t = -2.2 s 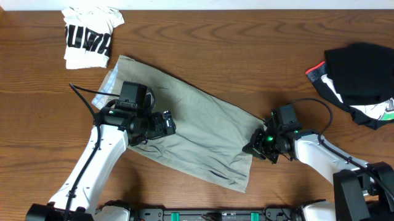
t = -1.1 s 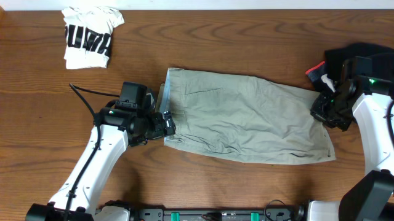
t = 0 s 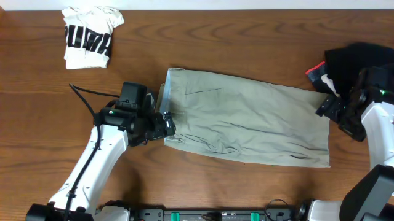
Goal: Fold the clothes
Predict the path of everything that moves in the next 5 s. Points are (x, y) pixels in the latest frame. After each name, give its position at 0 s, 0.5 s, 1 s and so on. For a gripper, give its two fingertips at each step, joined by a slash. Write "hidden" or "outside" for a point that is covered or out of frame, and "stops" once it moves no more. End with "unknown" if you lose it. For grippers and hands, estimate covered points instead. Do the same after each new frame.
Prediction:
khaki shorts: (241, 118) (241, 118) (241, 118) (241, 118) (241, 118) (241, 119) (240, 120) (243, 120) (247, 121) (243, 121) (209, 116)
robot's left gripper: (149, 135)/(176, 128) (149, 133)/(176, 127) (149, 133)/(176, 127) (150, 132)/(176, 126) (151, 124)/(177, 120) (153, 111)/(175, 108) (150, 107)/(172, 106) (154, 105)/(174, 104) (182, 111)/(191, 111) (179, 116)/(179, 116) (138, 123)/(138, 122)
robot's right gripper: (322, 112)/(349, 131) (321, 117)/(347, 135) (313, 118)/(338, 134) (308, 120)/(333, 134) (305, 118)/(329, 131) (302, 123)/(325, 139) (309, 118)/(334, 134) (304, 124)/(329, 139) (301, 125)/(325, 140) stops

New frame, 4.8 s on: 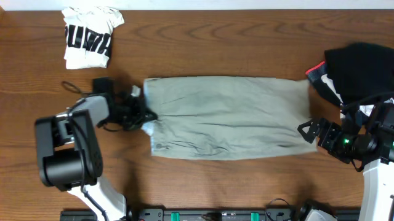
khaki shorts: (226, 117) (192, 115) (184, 114) (191, 111) (208, 108) (218, 106) (220, 105) (192, 97) (169, 103) (185, 98) (215, 89)
robot's left gripper: (156, 118)/(156, 117) (117, 119)/(118, 119) (114, 105)/(115, 105) (144, 90)/(145, 90) (173, 83)/(174, 83) (188, 76)/(188, 76) (185, 80)/(186, 79) (145, 76)/(146, 75) (132, 76)/(133, 75) (160, 63)/(161, 63) (186, 54)/(186, 53)
robot's right gripper: (300, 127)/(324, 141) (301, 125)/(325, 139) (301, 125)/(326, 138) (301, 125)/(326, 138) (301, 125)/(325, 138) (300, 123)/(324, 137) (301, 115)/(322, 131) stops

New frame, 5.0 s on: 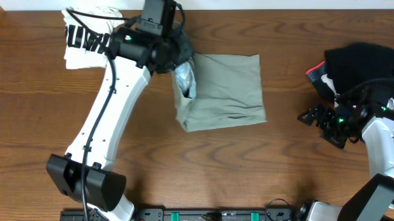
khaki shorts: (215, 89) (208, 92) (169, 103) (161, 105) (186, 91) (202, 86) (218, 85) (225, 87) (230, 90) stops
robot's left gripper: (186, 54)/(186, 53) (164, 75)/(165, 75) (118, 87)/(118, 86) (114, 77)/(115, 76) (157, 58)/(158, 57) (191, 44)/(192, 43) (211, 49)/(212, 48) (219, 59)/(220, 58) (228, 64)/(229, 64) (235, 71)/(236, 71) (242, 75)/(249, 74)
robot's right gripper: (299, 116)/(320, 133) (299, 117)/(319, 133) (299, 117)/(320, 133) (299, 116)/(320, 132) (299, 117)/(320, 133) (298, 117)/(319, 134) (300, 114)/(320, 130) (286, 96)/(304, 106) (264, 86)/(280, 94) (258, 85)/(273, 92) (251, 86)/(266, 93)

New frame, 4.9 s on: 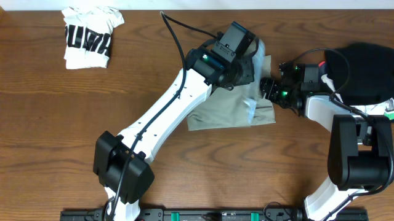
robot's left gripper: (242, 75)/(249, 74) (240, 77)/(247, 76) (219, 78)/(234, 75) (188, 81)/(209, 74) (190, 77)/(195, 76) (211, 89)/(216, 88) (214, 101)/(219, 101) (212, 98)/(216, 98) (207, 101)/(211, 101) (200, 109)/(205, 109) (199, 113)/(204, 113)
robot's right gripper: (252, 86)/(267, 93) (253, 87)/(269, 94) (278, 85)/(297, 96) (252, 85)/(267, 89) (253, 78)/(253, 78) (239, 88)/(239, 88) (237, 92)/(237, 92) (243, 76)/(243, 76) (223, 67)/(223, 67) (219, 72)/(219, 72) (226, 66)/(226, 66)

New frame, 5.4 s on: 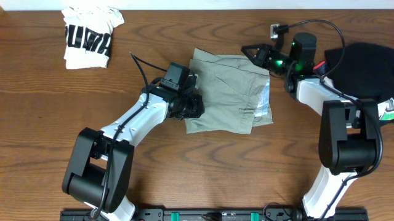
robot's left gripper: (199, 111)/(205, 111) (200, 110)/(205, 110) (199, 110)/(205, 110) (183, 102)/(188, 101) (184, 103)/(189, 101) (196, 90)/(203, 90) (208, 106)/(208, 106) (207, 119)/(207, 119) (210, 100)/(211, 100) (204, 76)/(204, 76) (205, 85)/(206, 85)
robot's right gripper: (243, 51)/(243, 51) (237, 71)/(237, 71) (241, 60)/(241, 60) (227, 105)/(227, 105) (233, 124)/(233, 124) (234, 110)/(234, 111) (245, 97)/(247, 98) (245, 98)/(247, 99) (245, 98)/(247, 99) (245, 100)/(247, 101) (245, 101)/(247, 102)

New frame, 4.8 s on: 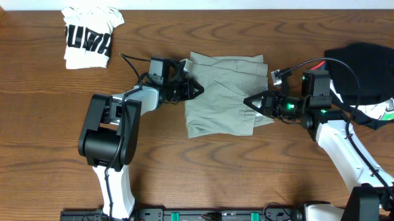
robot's left gripper: (203, 90)/(203, 90) (208, 61)/(208, 61) (201, 54)/(201, 54) (202, 67)/(206, 65) (197, 53)/(210, 49) (173, 105)/(193, 101) (173, 115)/(192, 117) (176, 112)/(195, 113) (186, 106)/(204, 107) (195, 104)/(203, 102) (203, 97)/(204, 97)
robot's right gripper: (245, 100)/(247, 102) (245, 102)/(247, 103) (244, 104)/(246, 105) (241, 106)/(243, 107) (240, 110)/(250, 115) (247, 109)/(268, 118) (250, 110)/(273, 119) (251, 110)/(273, 119) (252, 110)/(275, 119) stops

